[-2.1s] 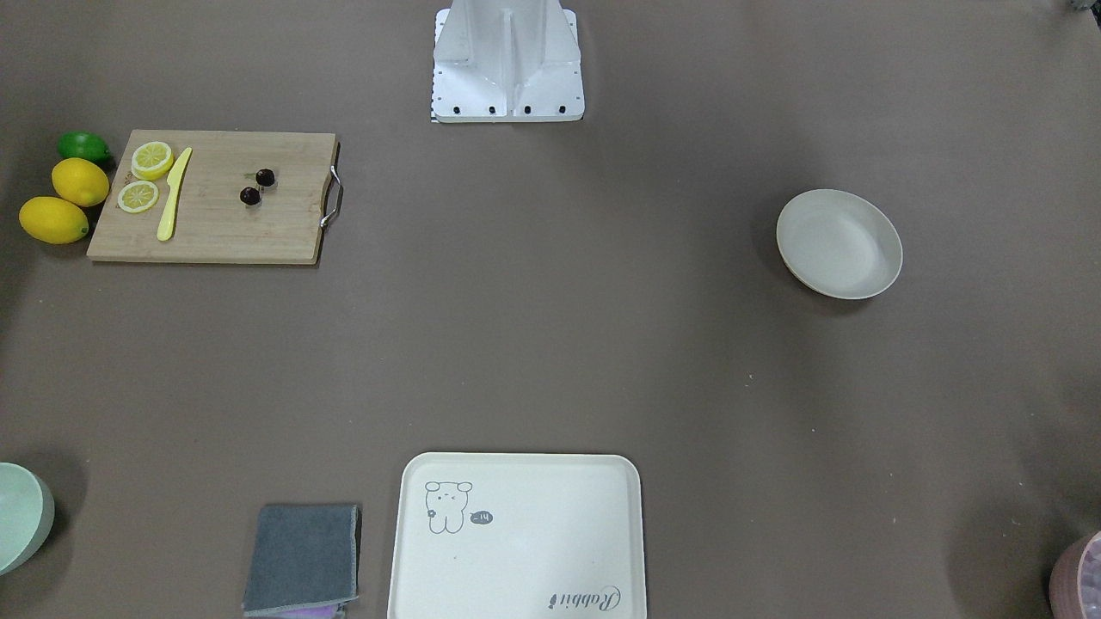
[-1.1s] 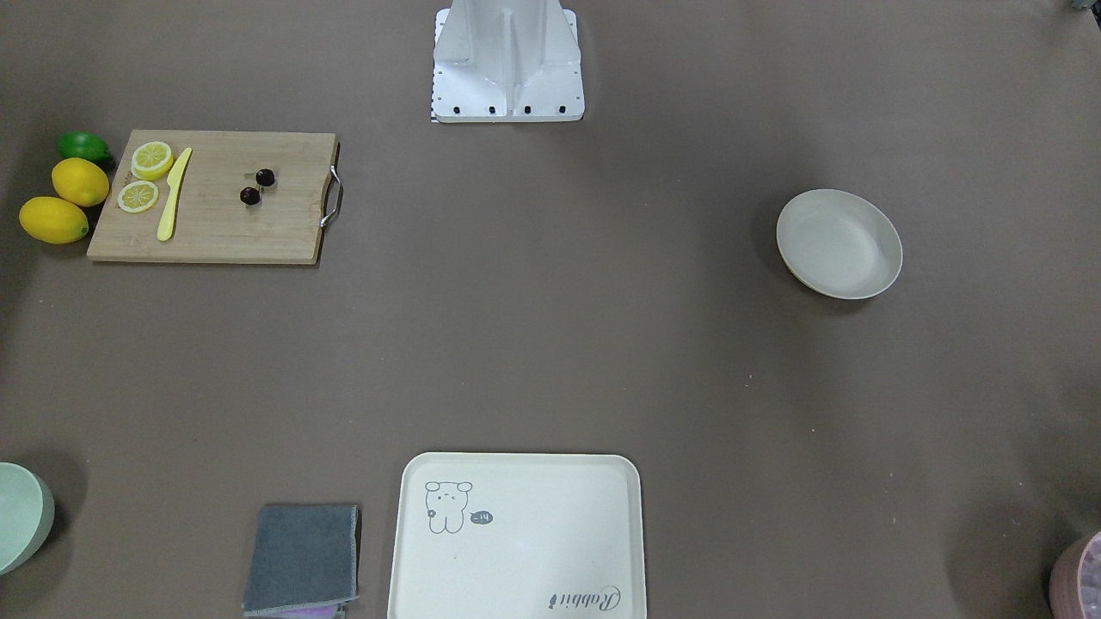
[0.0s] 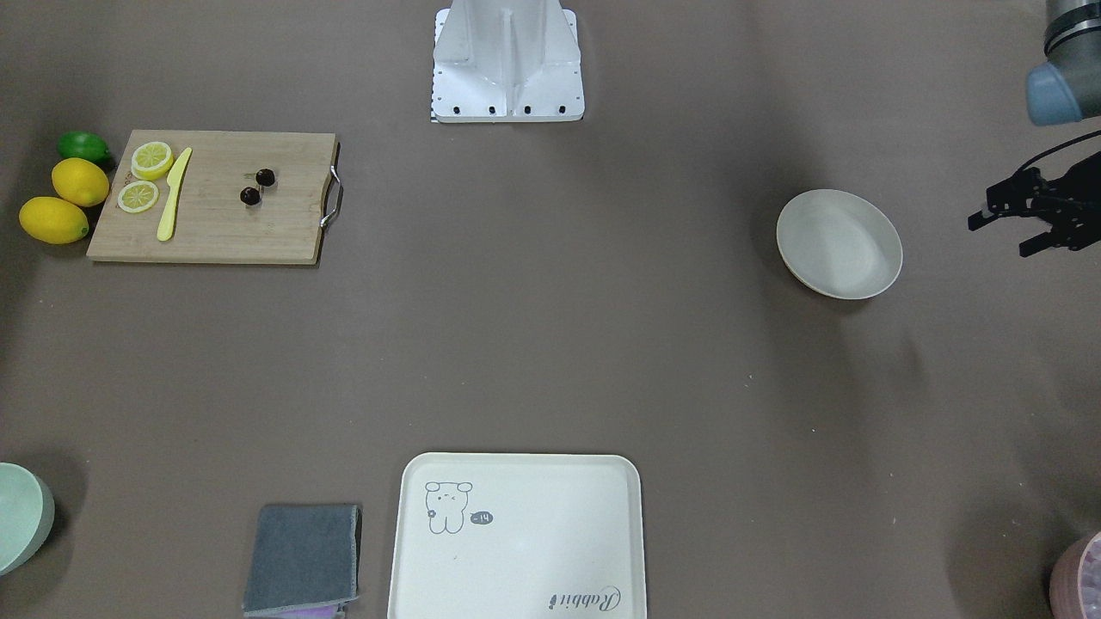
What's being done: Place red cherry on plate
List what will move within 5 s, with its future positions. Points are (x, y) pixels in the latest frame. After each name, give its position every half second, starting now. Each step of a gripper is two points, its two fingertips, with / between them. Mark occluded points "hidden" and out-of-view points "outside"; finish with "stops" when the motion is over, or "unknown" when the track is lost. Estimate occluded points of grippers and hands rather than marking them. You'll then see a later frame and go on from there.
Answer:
round cream plate: (840, 244) (840, 244) (840, 244) (835, 243) (828, 241) (822, 239) (803, 232) (774, 225) (697, 242) (630, 245) (567, 244)
robot's left gripper: (1012, 253)/(965, 228) (939, 269)/(897, 247) (927, 273)/(886, 251) (910, 274)/(875, 255) (888, 270)/(869, 259) (878, 263)/(876, 262) (867, 250)/(866, 248) (836, 250)/(834, 249) (749, 270)/(747, 269) (615, 250)/(612, 250) (567, 238)/(565, 238)

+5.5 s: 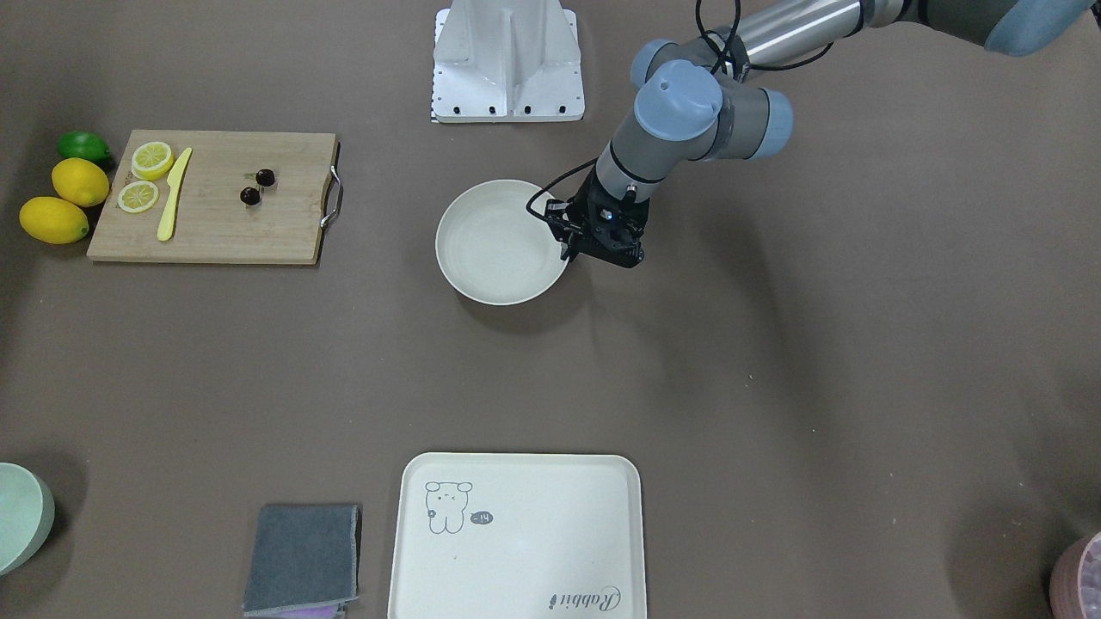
robot's left gripper: (571, 263)/(569, 262) (572, 275)/(570, 275) (581, 280)/(560, 272) (624, 290)/(572, 272) (816, 313)/(765, 289) (991, 283)/(947, 254) (1032, 238)/(995, 204) (1061, 251)/(1026, 225) (1099, 292)/(1063, 272) outside outside

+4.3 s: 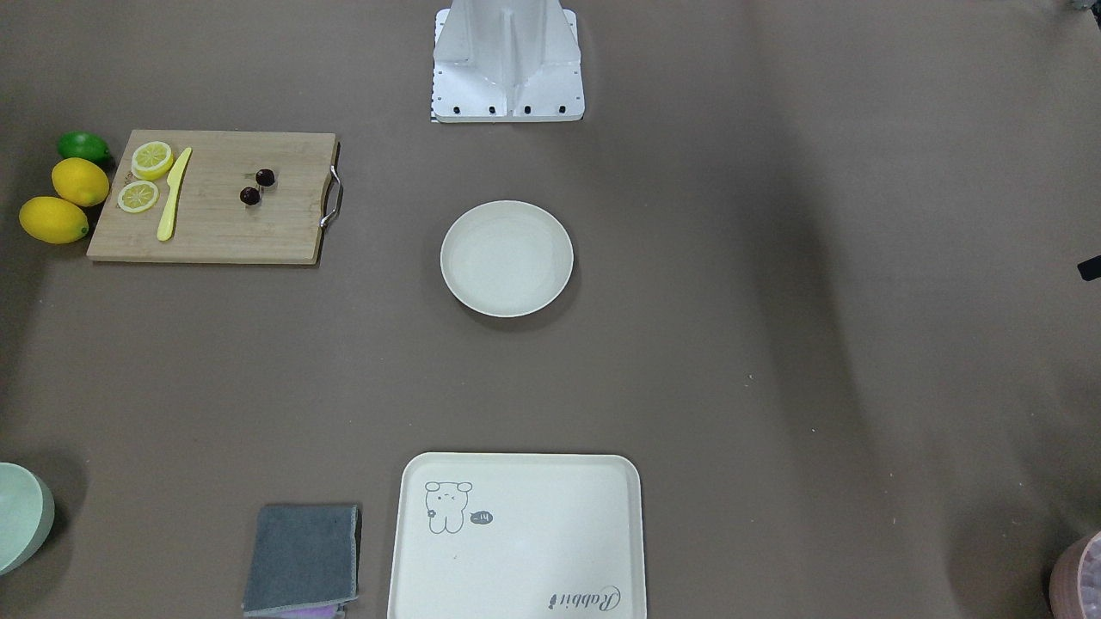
robot's left gripper: outside/(1084, 273) outside outside outside outside outside outside outside stops
robot's right gripper: outside outside outside outside outside (26, 98)/outside (149, 124)/(76, 115) (213, 137)/(144, 125) (235, 161)/(170, 148) (258, 180)/(200, 168) (275, 191)/(221, 181)

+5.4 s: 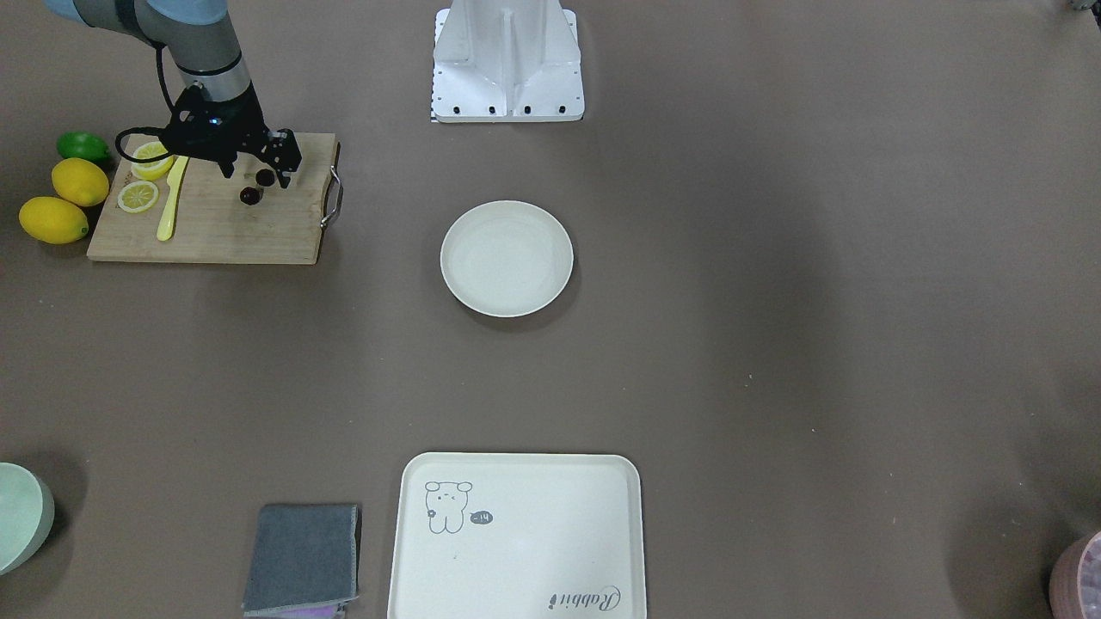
pair of dark red cherries: (256, 186) (257, 186) (258, 186) (244, 181) (210, 165) (198, 142) (243, 144) (335, 169) (426, 193) (487, 235) (506, 252)
robot's right gripper: (284, 188)/(231, 178) (281, 186)/(245, 179) (267, 189)/(253, 186) (264, 187)/(252, 185) (223, 158)/(211, 156) (177, 125)/(164, 123) (257, 121)/(242, 119) (389, 163)/(374, 160) (474, 196)/(461, 194) (518, 243)/(506, 241) (524, 248)/(500, 244)

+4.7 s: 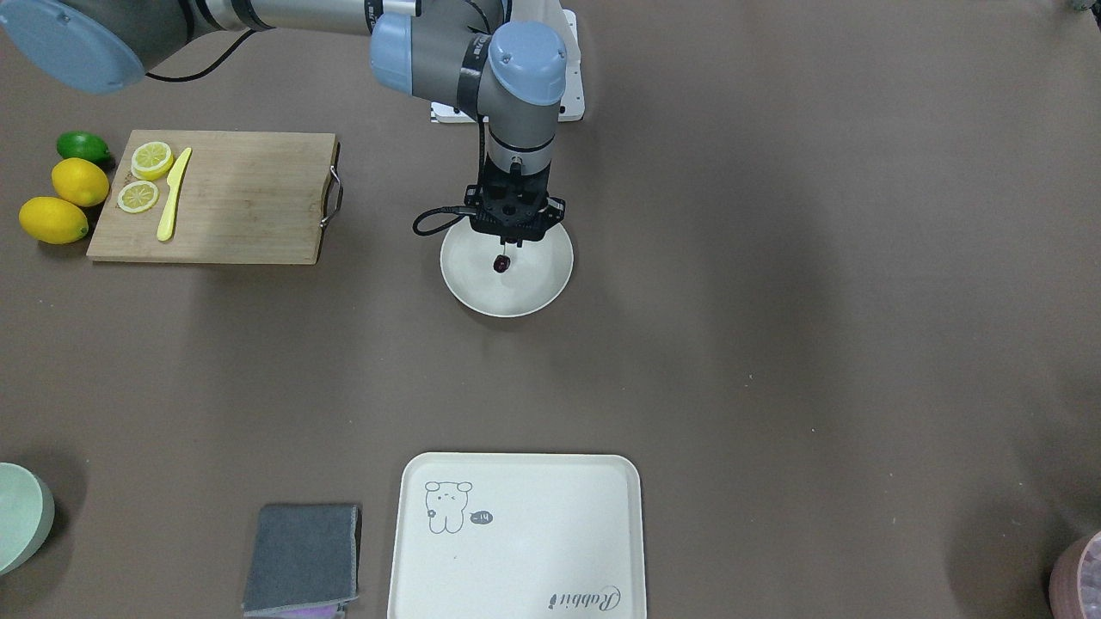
robot's right gripper: (520, 248)/(508, 246) (534, 246)/(494, 241) (540, 225)/(477, 220) (363, 176)/(287, 169) (171, 177)/(83, 172) outside outside outside outside outside outside

